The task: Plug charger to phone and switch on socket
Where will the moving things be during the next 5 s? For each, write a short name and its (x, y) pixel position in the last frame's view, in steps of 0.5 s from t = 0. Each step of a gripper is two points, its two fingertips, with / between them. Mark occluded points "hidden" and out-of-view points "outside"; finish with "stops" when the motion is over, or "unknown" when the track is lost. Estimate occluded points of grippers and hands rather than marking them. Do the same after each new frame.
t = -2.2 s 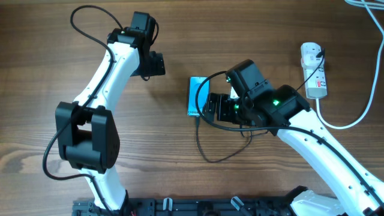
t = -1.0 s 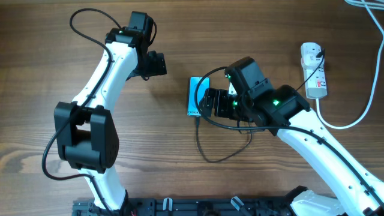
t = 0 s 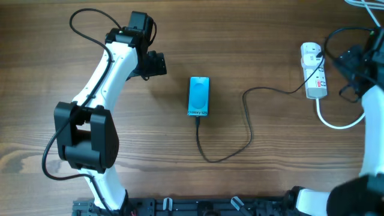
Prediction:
robot's right gripper: (346, 62)/(370, 87) (335, 70)/(354, 91) (332, 66)/(352, 86) (324, 67)/(343, 86) (323, 69)/(342, 87) (320, 69)/(340, 87) (324, 83)/(346, 104) (297, 99)/(325, 118) (286, 111)/(316, 129) (288, 109)/(317, 128) (288, 105)/(318, 123)

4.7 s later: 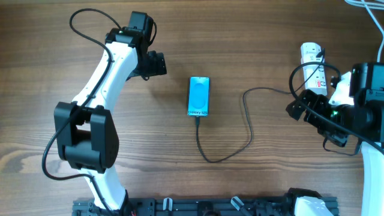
robot's right gripper: (288, 108)/(317, 126) (285, 98)/(315, 114) (292, 111)/(327, 118) (276, 110)/(306, 110) (271, 112)/(300, 110) (272, 110)/(303, 107) stops

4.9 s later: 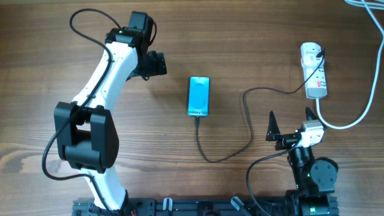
robot's left gripper: (131, 76)/(160, 72) (131, 76)/(160, 72) (131, 76)/(160, 72) (131, 76)/(160, 72) (131, 75)/(159, 70) (119, 78)/(151, 72) (112, 118)/(145, 112) (125, 122)/(154, 126) (124, 118)/(154, 124) (118, 113)/(149, 118) (116, 114)/(146, 117)

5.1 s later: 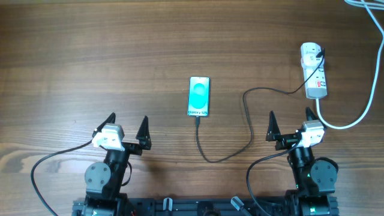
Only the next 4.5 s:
robot's left gripper: (115, 114)/(145, 117) (112, 113)/(143, 117) (111, 113)/(143, 117) (107, 114)/(140, 116) stops

